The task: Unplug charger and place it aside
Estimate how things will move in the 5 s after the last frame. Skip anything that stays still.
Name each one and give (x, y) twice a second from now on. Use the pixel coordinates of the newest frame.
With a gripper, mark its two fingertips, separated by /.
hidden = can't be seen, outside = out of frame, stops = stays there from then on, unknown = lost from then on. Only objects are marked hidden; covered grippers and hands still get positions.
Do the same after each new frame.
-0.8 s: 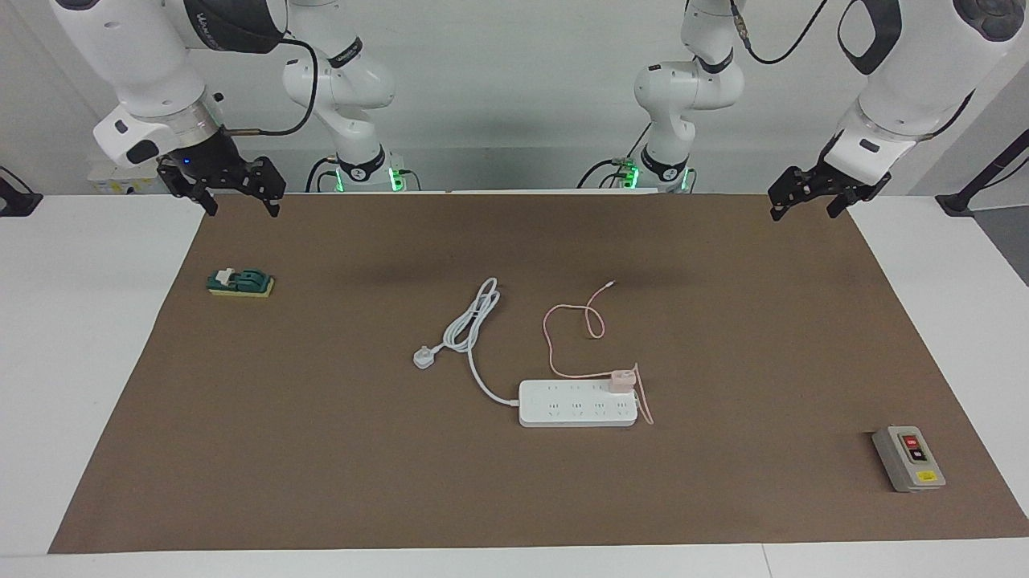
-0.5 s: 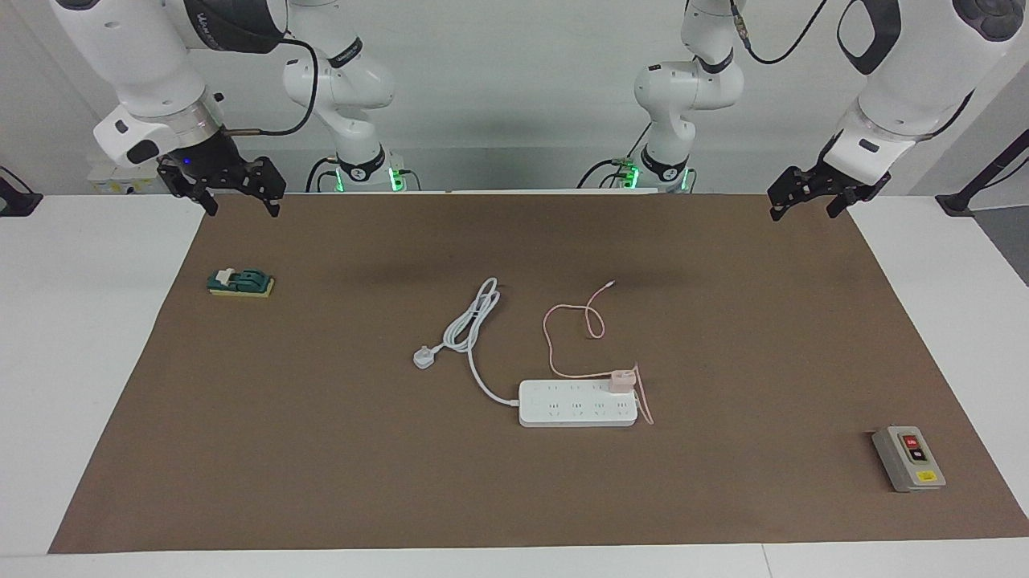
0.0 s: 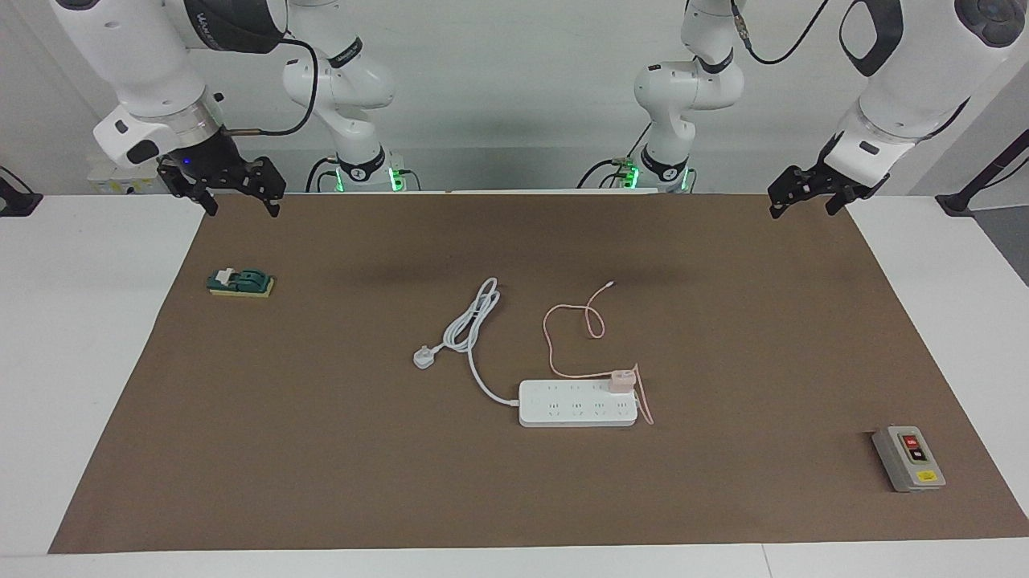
robot's left gripper: (777, 214)/(829, 210) (768, 232)/(813, 217) (736, 309)/(758, 271) (695, 353)/(692, 308) (660, 376)/(649, 334) (644, 392)/(631, 351) (636, 399)/(623, 360) (627, 393)/(621, 376) (625, 391)/(621, 377) (625, 390)/(621, 377) (632, 387)/(628, 373)
robot's right gripper: (216, 211)/(274, 213) (215, 211)/(273, 213) (260, 221)/(312, 227) (371, 252)/(410, 271) (454, 305)/(479, 334) (500, 336)/(515, 371) (525, 355)/(535, 395) (533, 377)/(542, 418) (528, 385)/(537, 426) stops

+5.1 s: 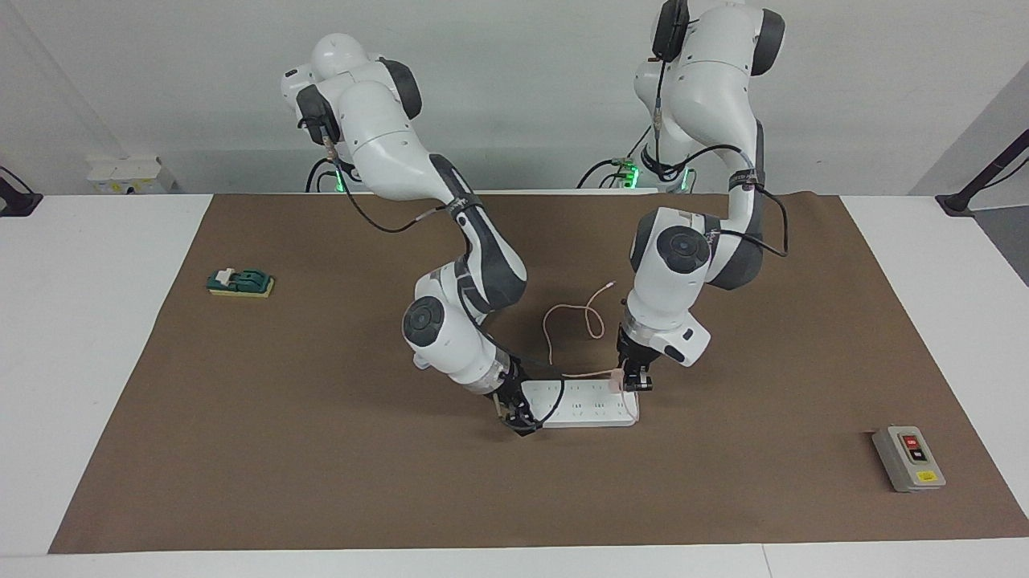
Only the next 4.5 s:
pink charger with cable: (622, 380) (747, 329) (829, 309) (822, 328) (771, 364) stops
robot's left gripper: (641, 387)/(637, 372) (748, 339)/(745, 324) (837, 317)/(836, 303) (832, 329)/(832, 314) (833, 324)/(839, 289) (816, 247)/(851, 228) (785, 221)/(834, 215) (789, 211)/(840, 207) (785, 211)/(836, 207) (772, 222)/(823, 220)
robot's right gripper: (528, 386)/(537, 426) (528, 386)/(537, 426) (526, 380)/(536, 422) (486, 350)/(497, 395) (424, 310)/(443, 351) (345, 288)/(383, 318) (253, 273)/(309, 286) (191, 245)/(259, 244) (191, 208)/(255, 207) (198, 210)/(258, 210)

